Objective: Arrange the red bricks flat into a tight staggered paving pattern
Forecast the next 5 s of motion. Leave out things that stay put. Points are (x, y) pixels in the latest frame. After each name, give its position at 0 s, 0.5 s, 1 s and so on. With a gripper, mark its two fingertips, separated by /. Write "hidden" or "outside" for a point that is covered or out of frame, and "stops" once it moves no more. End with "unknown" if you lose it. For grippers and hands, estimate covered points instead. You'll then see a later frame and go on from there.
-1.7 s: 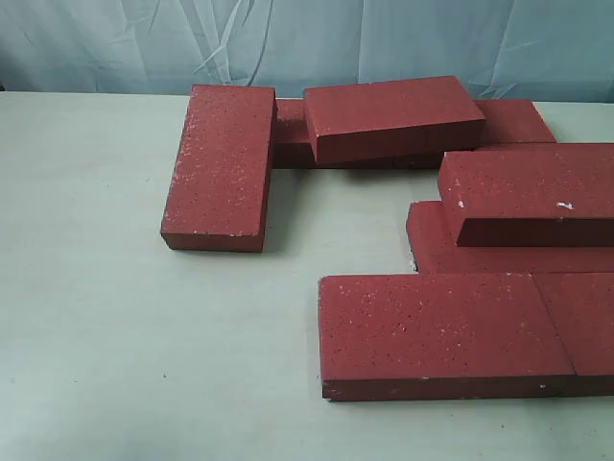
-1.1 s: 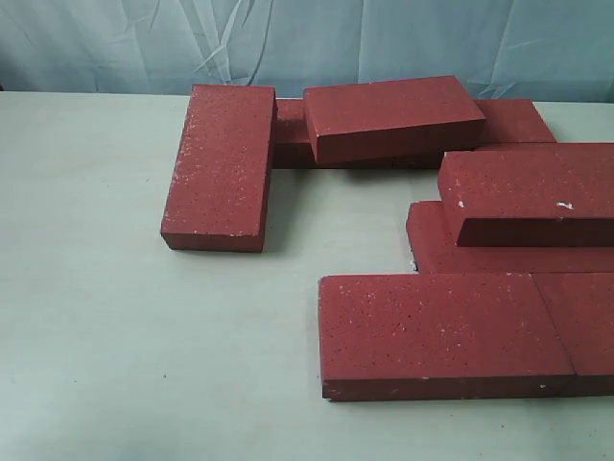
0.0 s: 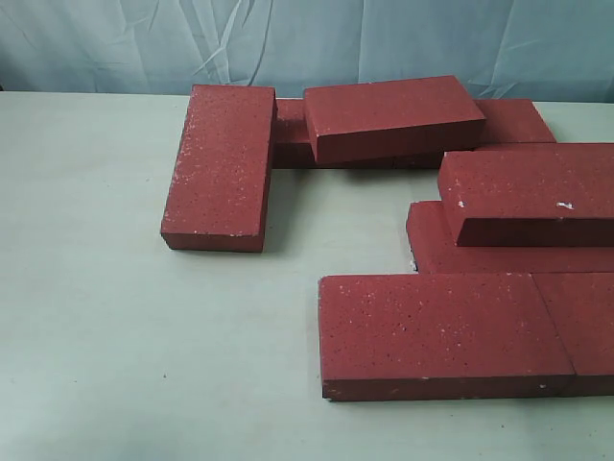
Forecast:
robot's right gripper: outside outside outside outside outside outside outside (612, 246)/(612, 246) (603, 248)/(603, 248) (599, 244)/(599, 244) (593, 239)/(593, 239)

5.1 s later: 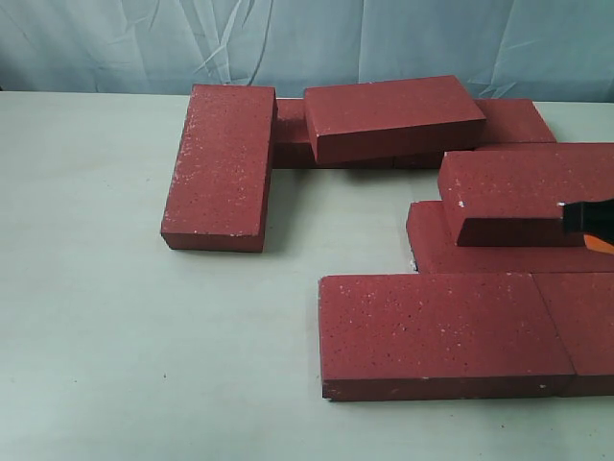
robot's left gripper: outside outside outside outside outside outside outside (17, 192)/(18, 192) (80, 216)/(80, 216) (145, 238)/(145, 238) (249, 223)/(249, 223)
robot's right gripper: (593, 238)/(593, 238) (592, 236)/(592, 236) (592, 243)/(592, 243) (582, 249)/(582, 249) (553, 208)/(553, 208) (543, 215)/(543, 215) (534, 201)/(534, 201) (534, 193)/(534, 193) (534, 194)/(534, 194) (533, 165)/(533, 165) (537, 96)/(537, 96)

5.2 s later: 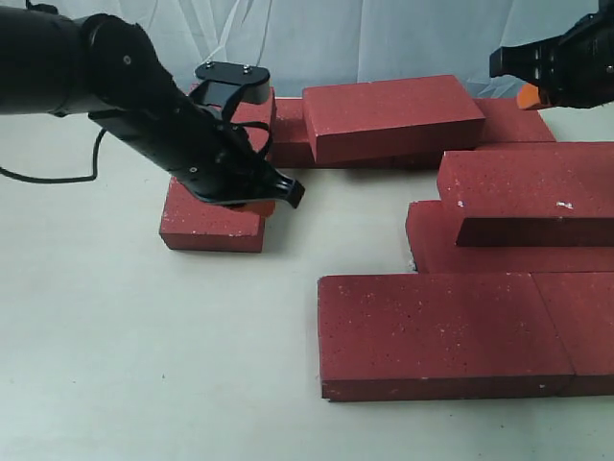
red brick with white chip: (558, 193) (558, 193) (558, 193) (558, 193) (556, 193) (544, 192) (521, 192) (484, 183) (479, 156) (464, 153) (398, 184)
robot's left gripper: (268, 211)/(268, 211) (280, 212)/(281, 212) (301, 177)/(301, 178) (370, 192)/(371, 192) (420, 191)/(420, 191) (420, 198)/(420, 198) (410, 182)/(411, 182) (370, 179)/(370, 179) (356, 161)/(356, 161) (350, 177)/(351, 177) (294, 215)/(294, 215)
robot's right gripper: (522, 102)/(522, 102) (587, 99)/(587, 99) outside outside outside outside outside (568, 176)/(568, 176) (569, 141)/(569, 141) (567, 123)/(567, 123) (479, 144)/(479, 144)

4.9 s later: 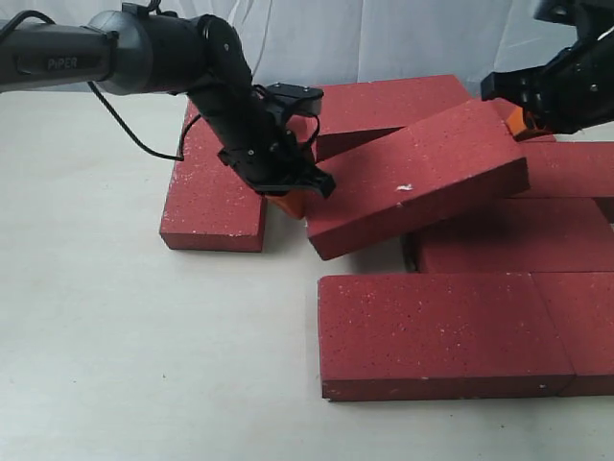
red brick with white chip: (417, 180) (321, 202) (272, 200) (270, 217) stops
speckled red brick: (220, 166) (199, 157) (195, 137) stops
robot's left gripper: (308, 214)/(308, 214) (231, 205)/(231, 205) (183, 197)/(183, 197) (149, 223)/(150, 223) (118, 174)/(118, 174) (109, 188)/(109, 188) (92, 179)/(92, 179) (115, 209)/(116, 209) (122, 220)/(123, 220) (121, 212)/(122, 212) (135, 212)/(135, 212)
robot's right gripper: (499, 138)/(499, 138) (414, 190)/(414, 190) (370, 196)/(370, 196) (386, 196)/(386, 196) (403, 183)/(403, 183) (355, 205)/(355, 205) (302, 244)/(302, 244) (291, 244)/(291, 244) (275, 261)/(275, 261) (274, 247)/(274, 247) (276, 263)/(276, 263)

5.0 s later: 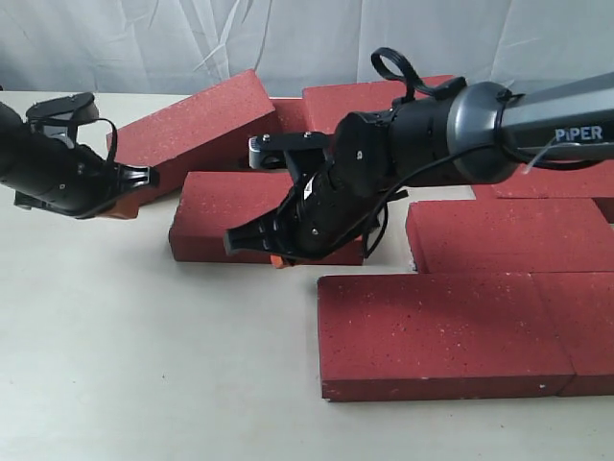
red brick with white chip: (270, 217) (270, 217) (278, 210) (290, 206) (290, 206) (290, 206) (300, 200) (310, 195) (306, 193) (306, 193) (301, 188)
robot's left gripper: (135, 212)/(135, 212) (167, 228)/(167, 228) (181, 226)/(182, 226) (186, 217)/(187, 216) (158, 204)/(158, 204) (167, 217)/(168, 217) (213, 199)/(213, 199) (214, 185)/(214, 185) (203, 194)/(203, 194) (205, 202)/(205, 202) (209, 177)/(210, 177)
robot's right gripper: (276, 263)/(276, 263) (273, 258)/(273, 258) (274, 241)/(274, 241) (282, 231)/(282, 231) (318, 212)/(318, 212) (322, 243)/(322, 243) (302, 244)/(302, 244) (294, 234)/(294, 234) (294, 234)/(294, 234) (293, 236)/(293, 236) (281, 225)/(281, 225)

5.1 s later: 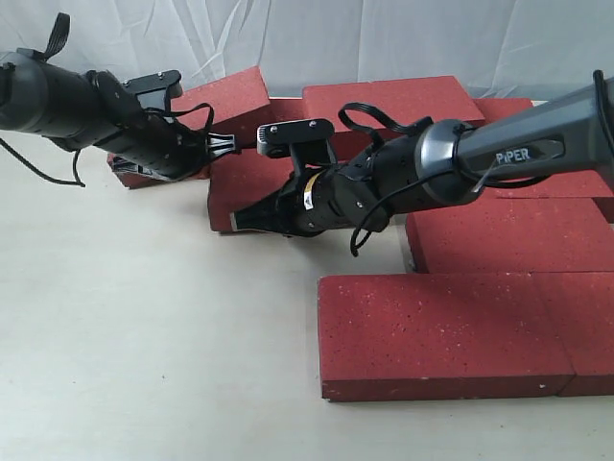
red brick with white chip: (299, 186) (298, 186) (305, 186) (317, 185) (320, 181) (318, 185) (318, 185) (328, 184) (355, 183) (381, 182) (398, 182)
robot's left gripper: (209, 173)/(209, 173) (179, 189)/(179, 189) (217, 188)/(218, 188) (227, 194)/(227, 194) (238, 183)/(238, 183) (226, 196)/(226, 196) (225, 196)/(225, 196) (242, 194)/(243, 194) (260, 187)/(260, 187) (287, 186)/(287, 186) (308, 180)/(309, 180)
robot's right gripper: (278, 221)/(278, 221) (276, 223)/(276, 223) (279, 200)/(279, 200) (287, 205)/(287, 205) (288, 206)/(288, 206) (366, 222)/(366, 222) (356, 217)/(356, 217) (339, 229)/(339, 229) stops

